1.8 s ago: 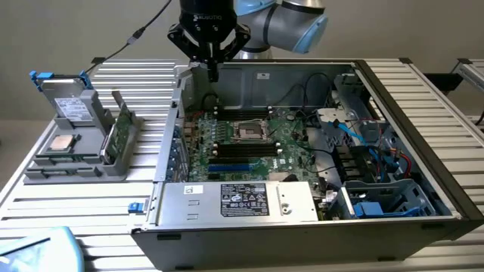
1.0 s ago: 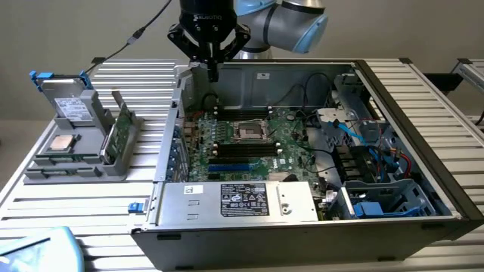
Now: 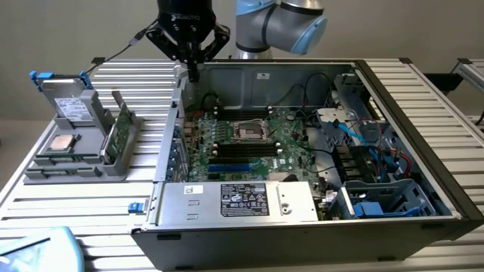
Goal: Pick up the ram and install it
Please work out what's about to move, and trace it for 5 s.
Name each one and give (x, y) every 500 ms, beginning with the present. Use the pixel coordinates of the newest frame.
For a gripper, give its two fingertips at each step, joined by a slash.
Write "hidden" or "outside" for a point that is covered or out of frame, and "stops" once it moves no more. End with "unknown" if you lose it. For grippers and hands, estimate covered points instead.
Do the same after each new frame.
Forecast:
gripper: (195, 78)/(195, 78) (180, 78)/(179, 78) (165, 78)/(165, 78) (152, 79)/(152, 79) (139, 79)/(139, 79) (127, 80)/(126, 80) (114, 80)/(113, 80) (101, 81)/(100, 81) (88, 81)/(87, 81) (75, 82)/(74, 82) (61, 82)/(61, 82)

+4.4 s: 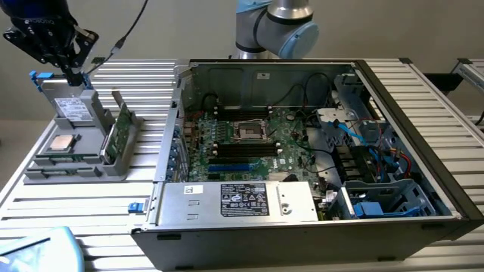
gripper: (77, 81)/(77, 81) (64, 82)/(64, 82) (51, 82)/(50, 82) (39, 83)/(39, 83) stops

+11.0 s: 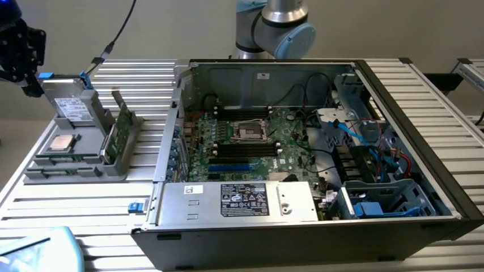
gripper: (36, 93)/(36, 93) (37, 94)/(36, 95) (37, 95)/(37, 95) (37, 95)/(37, 96) (40, 93)/(35, 98) (41, 94)/(35, 101) (41, 101)/(35, 109) (40, 110)/(33, 118) (39, 117)/(32, 126) (39, 123)/(33, 131) (41, 127)/(35, 136)

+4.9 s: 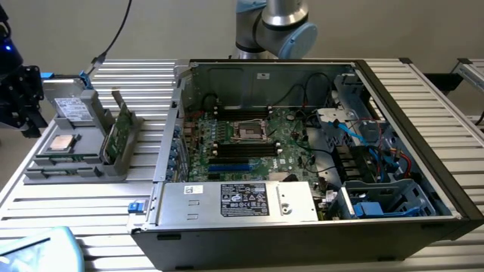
gripper: (40, 127)/(35, 135) (43, 129)/(37, 137) (45, 132)/(40, 140) (47, 135)/(42, 144) (50, 139)/(45, 147) (52, 142)/(47, 150) (55, 145)/(50, 154) (57, 148)/(52, 157) (59, 151)/(54, 159) (61, 153)/(56, 161) (63, 155)/(58, 164)

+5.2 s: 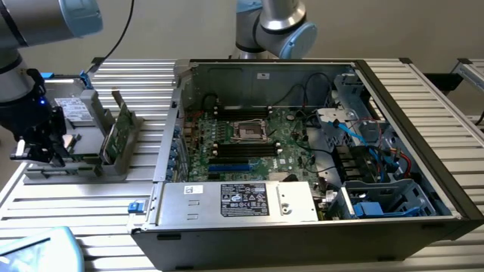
gripper: (63, 157)/(59, 165) (65, 160)/(61, 168) (67, 163)/(63, 171) (69, 166)/(65, 174) stops

